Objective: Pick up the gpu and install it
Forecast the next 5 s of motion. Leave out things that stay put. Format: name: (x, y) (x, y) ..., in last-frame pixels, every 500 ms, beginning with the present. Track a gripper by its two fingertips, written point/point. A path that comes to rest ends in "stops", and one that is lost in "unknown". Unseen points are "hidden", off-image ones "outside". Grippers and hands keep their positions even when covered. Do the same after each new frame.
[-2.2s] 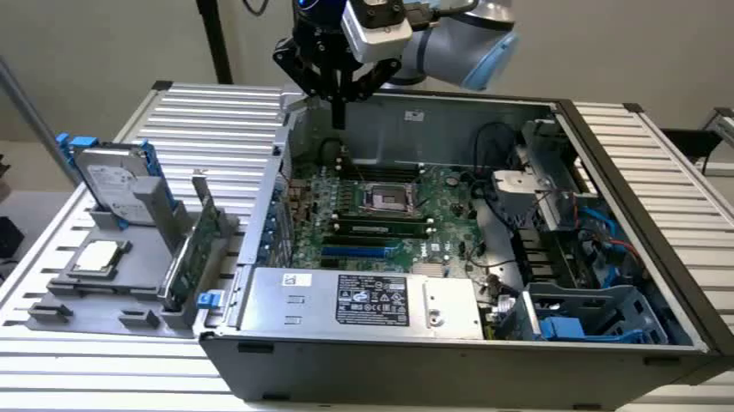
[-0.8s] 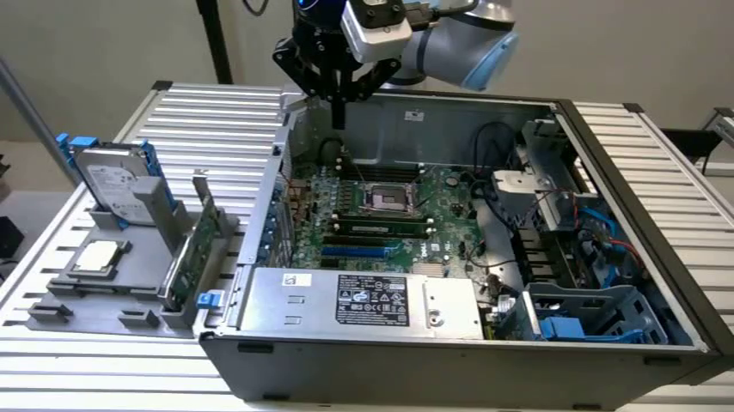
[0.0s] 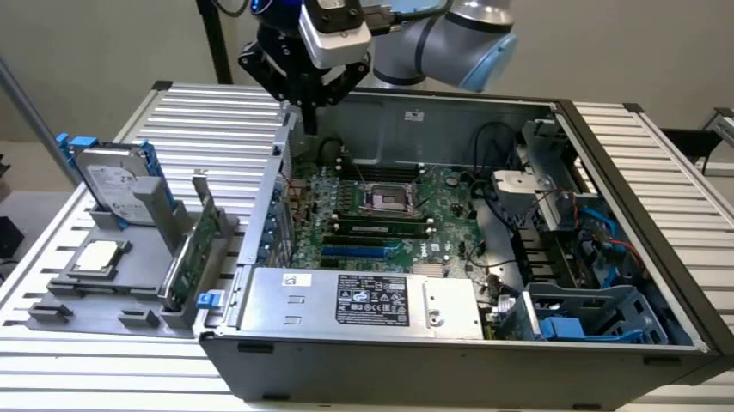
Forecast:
gripper: (312, 130)/(312, 130) (292, 133)/(291, 133) (270, 137)/(270, 137) (249, 140)/(248, 140) (227, 143)/(227, 143) (206, 146)/(205, 146) (184, 149)/(184, 149) (163, 152)/(163, 152) (155, 153)/(154, 153) stops

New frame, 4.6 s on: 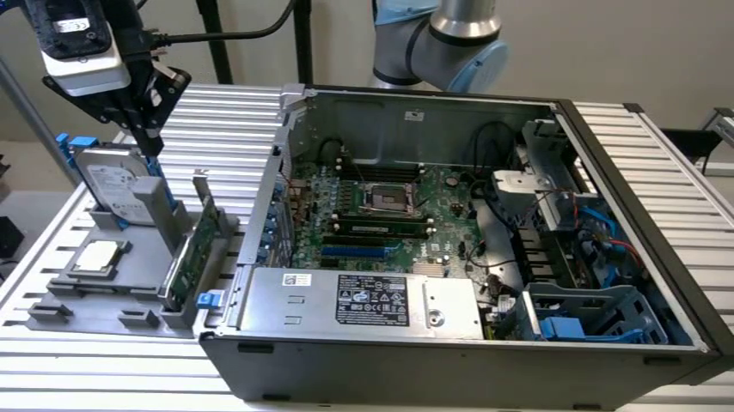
gripper: (155, 153)/(154, 153) (155, 153)/(154, 153) (155, 153)/(154, 153) (161, 153)/(148, 152) (169, 153)/(139, 151) (174, 152)/(133, 150) (176, 159)/(136, 157) (176, 170)/(136, 168) (175, 184)/(135, 182) (176, 195)/(135, 193) (181, 203)/(141, 201)

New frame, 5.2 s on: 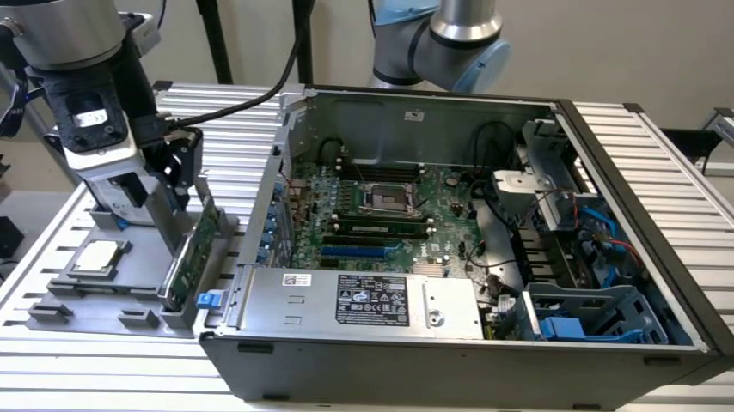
gripper: (183, 206)/(143, 204) (187, 214)/(148, 212) (190, 220)/(152, 218) (193, 226)/(155, 224) (195, 231)/(157, 229) (197, 236)/(160, 233) (199, 241)/(163, 237) (199, 244)/(164, 240) (199, 246)/(164, 243) (201, 249)/(167, 246) (203, 252)/(170, 249)

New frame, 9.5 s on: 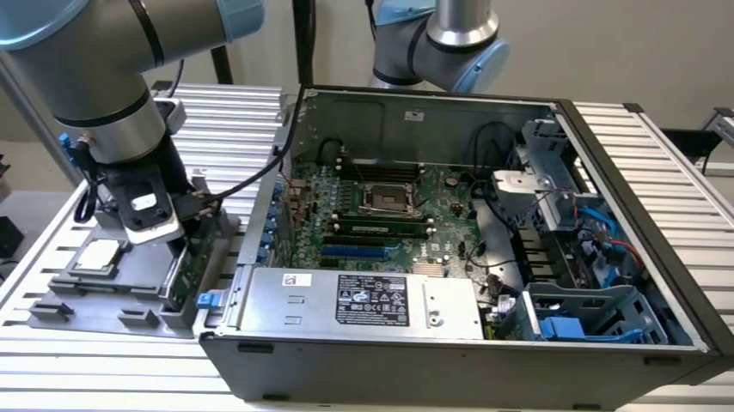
green graphics card: (192, 253) (191, 253) (191, 254) (191, 254) (188, 250) (184, 243) (180, 234) (175, 224) (175, 214) (178, 203) (191, 187)
gripper: (195, 252)/(182, 252) (195, 252)/(182, 252) (195, 252)/(182, 252) (195, 252)/(182, 252) (193, 248)/(180, 248) (189, 237)/(175, 237) (185, 225)/(170, 225) (182, 212)/(167, 212) (180, 199)/(165, 199) (185, 184)/(169, 184) (198, 169)/(181, 169)

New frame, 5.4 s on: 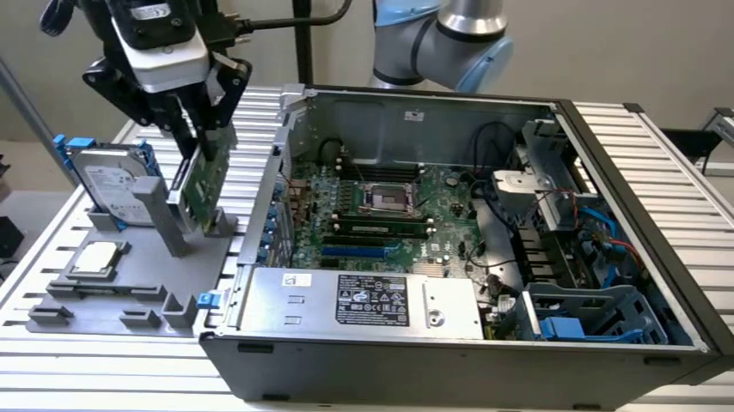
green graphics card: (203, 172) (219, 156) (238, 146) (261, 147) (285, 150) (309, 153) (335, 156) (361, 160) (384, 162) (404, 163) (415, 164)
gripper: (211, 155)/(194, 155) (230, 137)/(212, 137) (250, 124)/(232, 124) (275, 125)/(256, 125) (299, 126)/(281, 125) (323, 129)/(305, 129) (347, 134)/(329, 134) (370, 139)/(353, 139) (392, 142)/(375, 142) (411, 143)/(395, 143) (422, 145)/(406, 145)

